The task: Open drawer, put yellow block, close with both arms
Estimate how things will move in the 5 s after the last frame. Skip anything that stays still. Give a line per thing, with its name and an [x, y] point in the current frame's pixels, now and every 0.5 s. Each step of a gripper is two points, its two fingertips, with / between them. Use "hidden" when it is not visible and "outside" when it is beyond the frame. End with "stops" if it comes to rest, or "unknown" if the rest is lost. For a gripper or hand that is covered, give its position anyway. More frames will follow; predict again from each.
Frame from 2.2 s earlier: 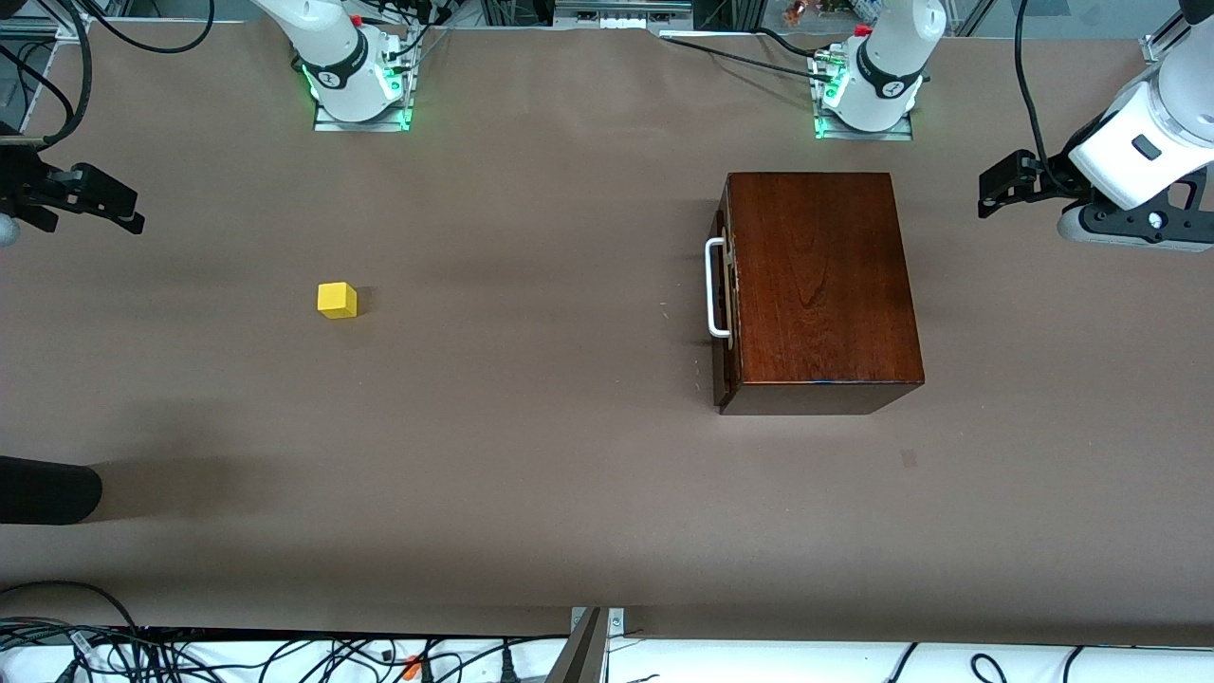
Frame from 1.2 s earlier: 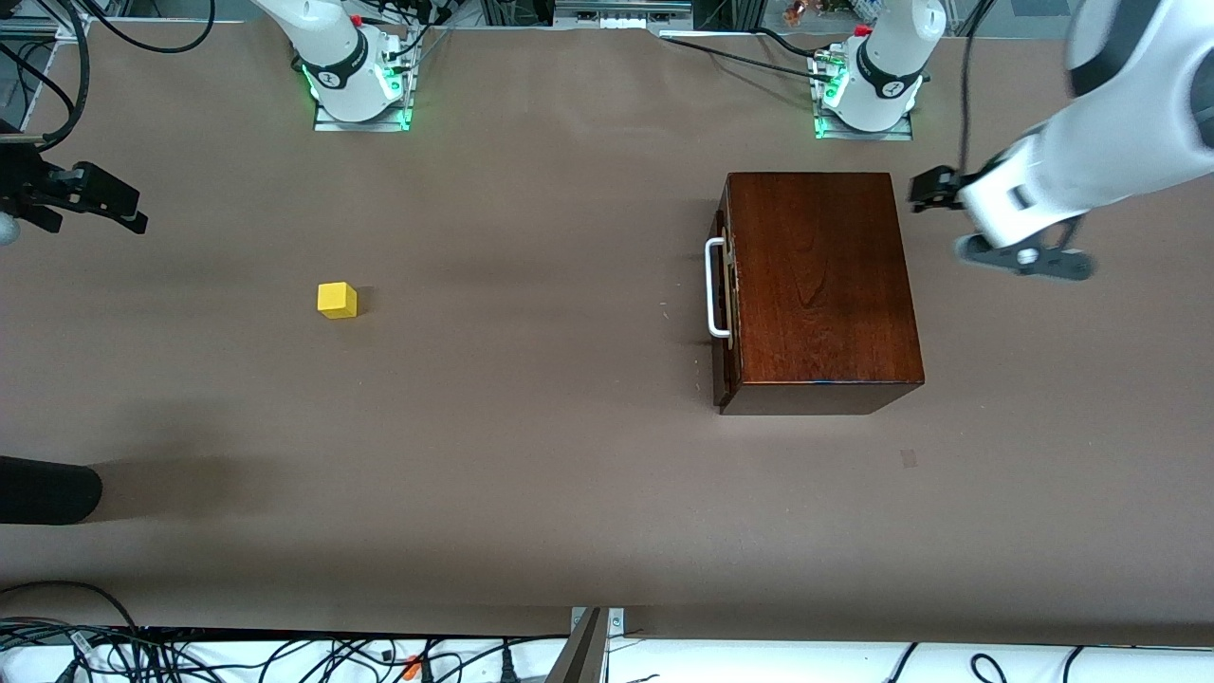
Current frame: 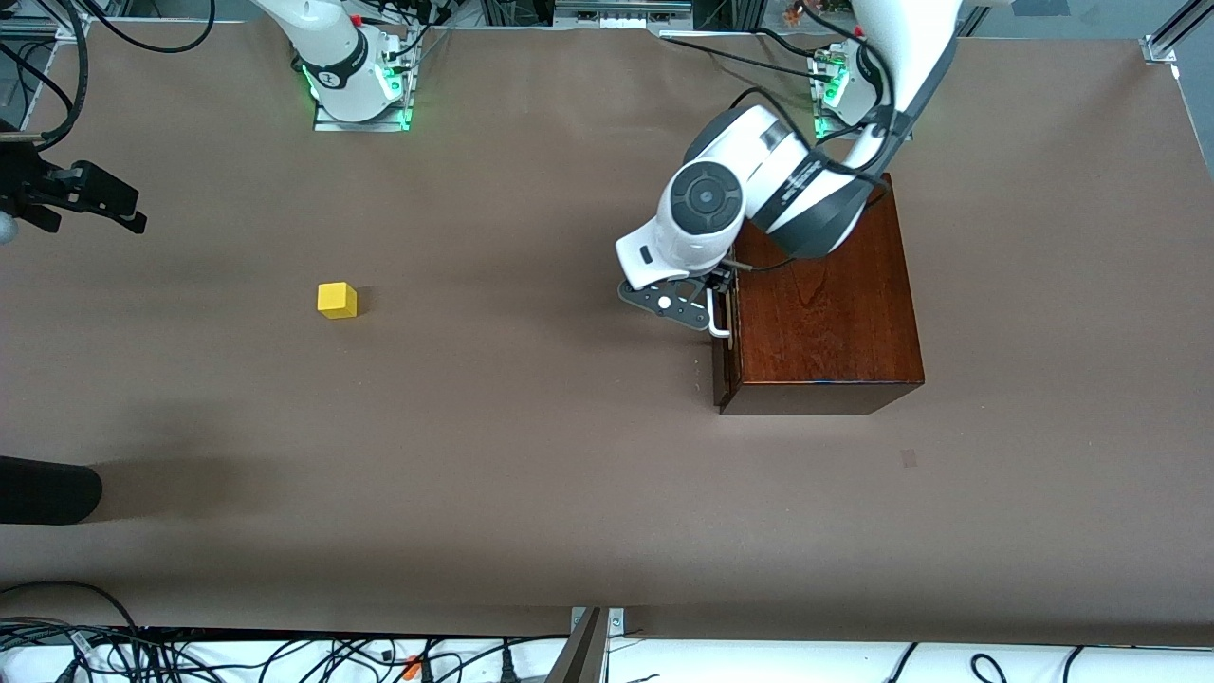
robot's left gripper: [651, 261]/[704, 283] [645, 268]/[697, 281] [644, 271]/[695, 280] [646, 275]/[696, 283] [645, 289]/[695, 290] [634, 292]/[684, 293] [614, 292]/[664, 293] [637, 292]/[690, 289] [659, 306]/[711, 302] stops

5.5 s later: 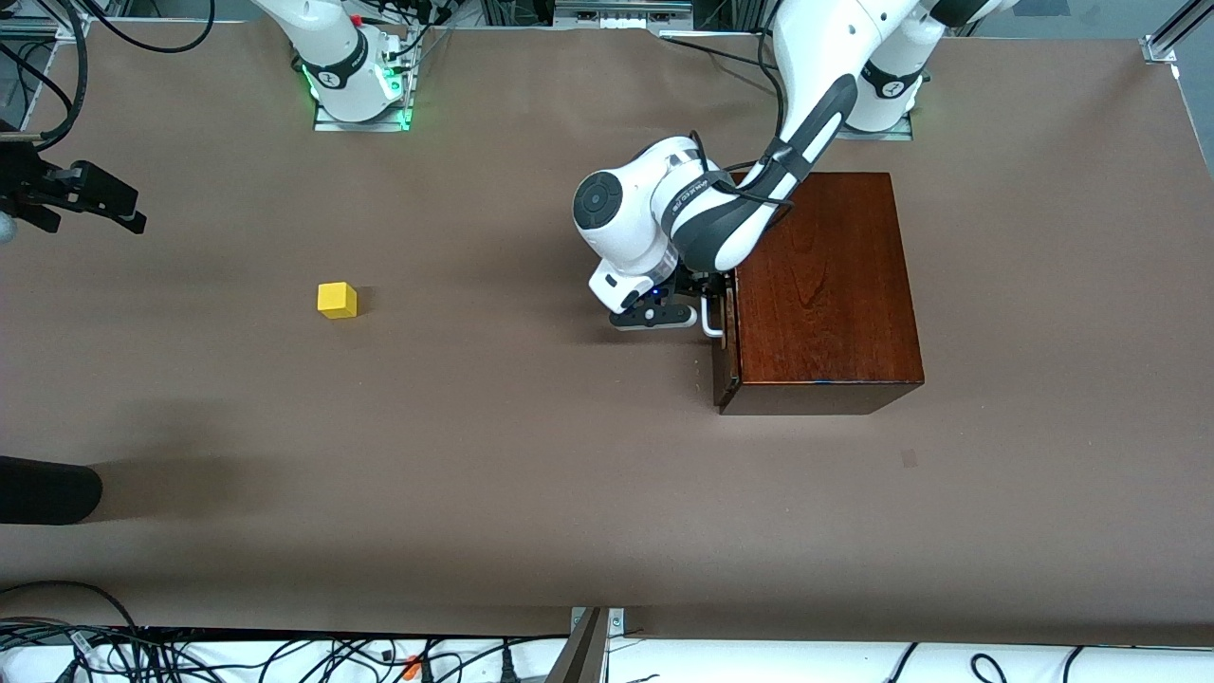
wooden drawer with white handle: [797, 286] [783, 286] [773, 286] [765, 286] [754, 286] [750, 286] [747, 286] stops
robot's left gripper: [660, 303]/[710, 299] [639, 302]/[690, 299] [627, 300]/[678, 298] [620, 299]/[671, 298] [609, 298]/[661, 297] [605, 298]/[656, 297] [602, 299]/[653, 296] [601, 296]/[652, 293] [597, 296]/[648, 293] [598, 293]/[650, 288] [589, 262]/[641, 257]
robot's right gripper: [60, 225]/[138, 226] [60, 225]/[138, 226] [60, 225]/[138, 226] [59, 225]/[138, 226] [59, 225]/[137, 226] [59, 225]/[137, 226] [63, 225]/[142, 226] [136, 226]/[209, 227] [181, 214]/[249, 215] [189, 222]/[255, 223] [191, 233]/[257, 234]

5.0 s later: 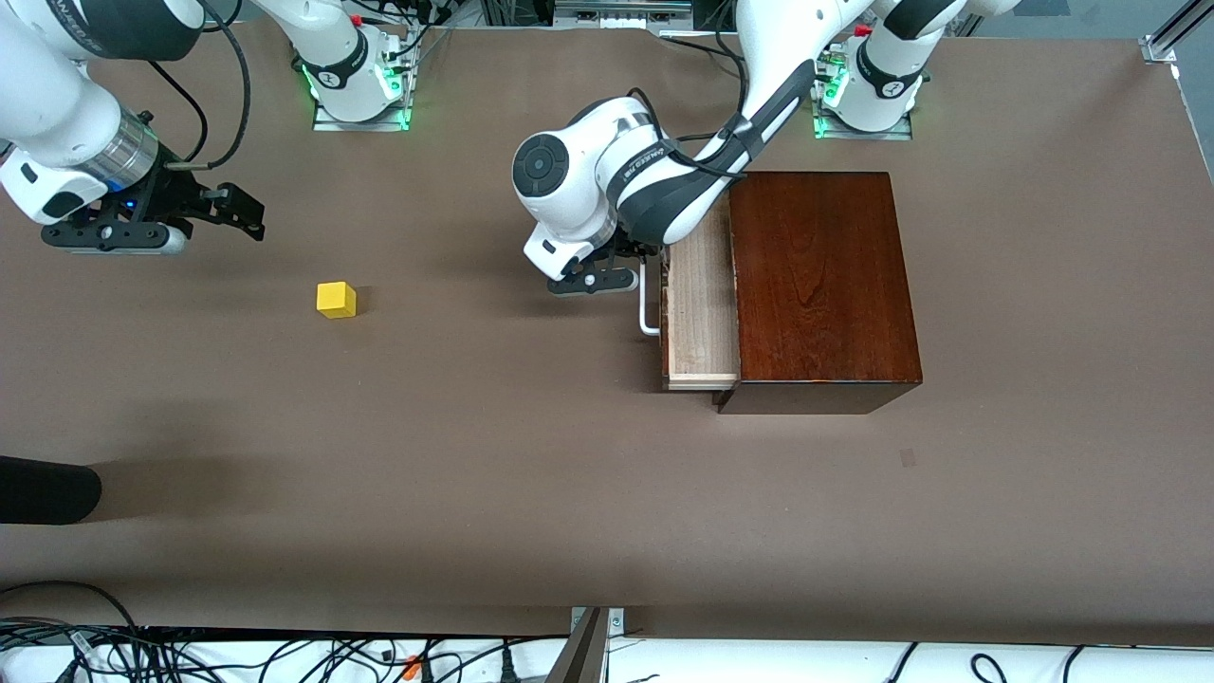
yellow block: [336, 300] [336, 300] [336, 300] [336, 300] [336, 300] [314, 289] [283, 251] [382, 206] [552, 188] [651, 203] [676, 220]
robot's left gripper: [589, 262]/[641, 257] [635, 236]/[697, 231] [784, 248]/[858, 246] [930, 245]/[1012, 250] [1014, 248]/[1096, 254] [1017, 216]/[1098, 221] [1014, 217]/[1094, 222] stops
robot's right gripper: [191, 233]/[256, 235] [194, 243]/[259, 245] [244, 287]/[301, 288] [295, 305]/[344, 306] [317, 311]/[362, 312] [313, 306]/[341, 306] [243, 261]/[279, 262] [366, 212]/[400, 225] [538, 178]/[559, 207] [642, 197]/[649, 229] [685, 216]/[687, 247]

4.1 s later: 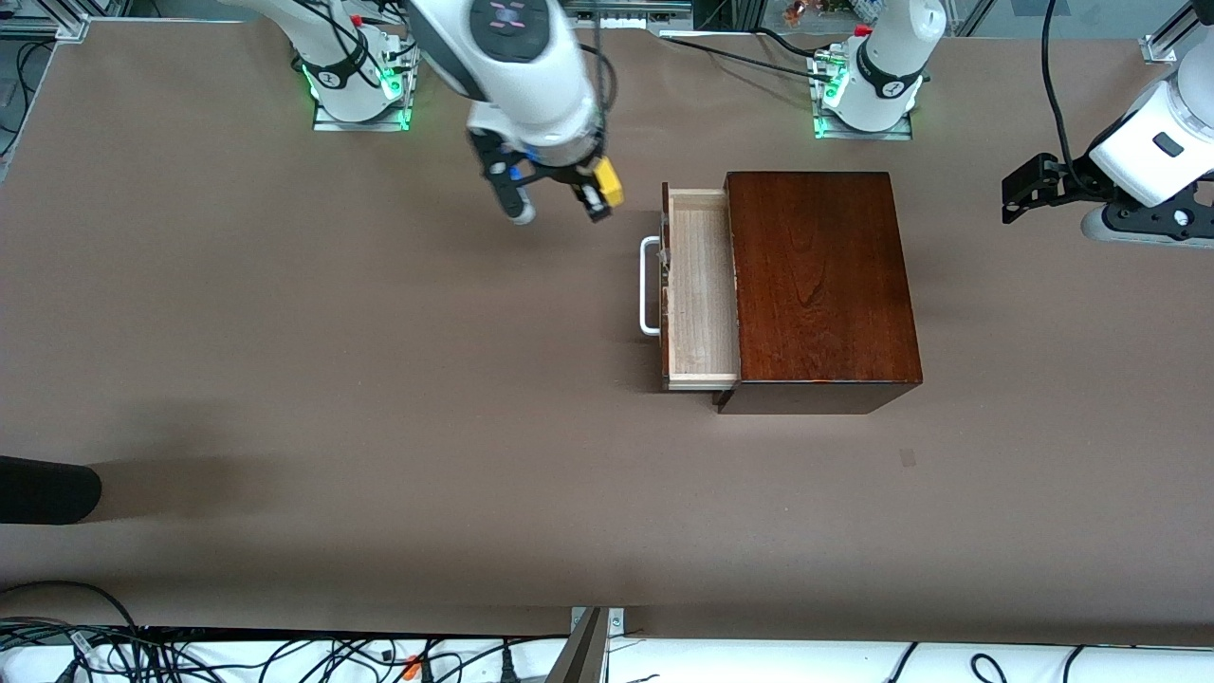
yellow block: [601, 184] [668, 210] [680, 225] [691, 240] [698, 249] [698, 250] [698, 250] [698, 250] hidden [698, 250] [698, 250]
robot's left gripper: [1008, 216]/[1089, 222] [1008, 215]/[1088, 222] [1007, 215]/[1088, 222] [1007, 215]/[1087, 222] [1002, 215]/[1083, 222] [1001, 215]/[1082, 222] [995, 214]/[1076, 222] [881, 209]/[952, 232] [747, 199]/[779, 258] [623, 205]/[623, 264] [626, 243]/[618, 295]
robot's right gripper: [577, 180]/[593, 211] [658, 203]/[664, 235] [689, 221]/[690, 251] [689, 237]/[690, 266] [684, 232]/[685, 275] [629, 202]/[636, 262] [419, 189]/[468, 242] [200, 208]/[274, 228] [84, 237]/[159, 241] stops

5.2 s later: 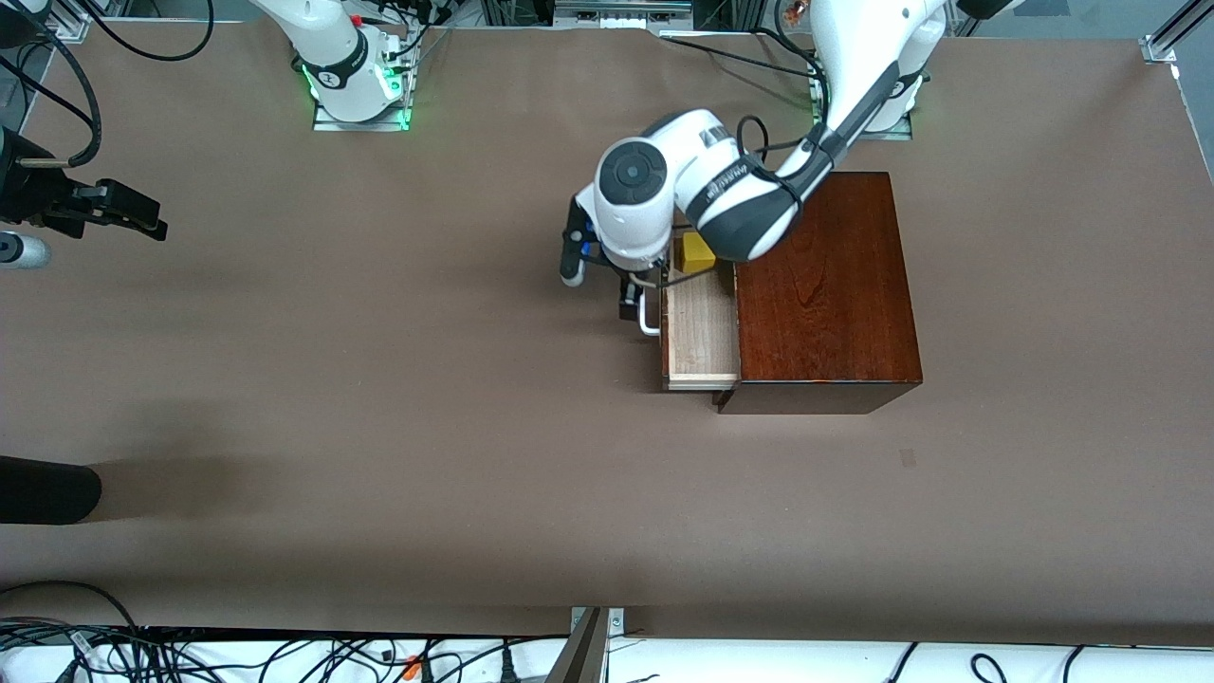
yellow block: [698, 250] [699, 251] [707, 254] [730, 254] hidden hidden hidden hidden hidden hidden hidden
wooden drawer with white handle: [738, 286] [739, 286] [751, 286] [778, 286] [797, 286] stops
robot's left gripper: [639, 257]/[632, 309] [653, 273]/[645, 324] [668, 273]/[661, 325] [694, 273]/[691, 326] [719, 275]/[719, 329] [724, 275]/[725, 329] [724, 274]/[725, 329] [700, 246]/[720, 303] [829, 255]/[879, 307] [953, 261]/[1026, 292] [1010, 241]/[1088, 252]

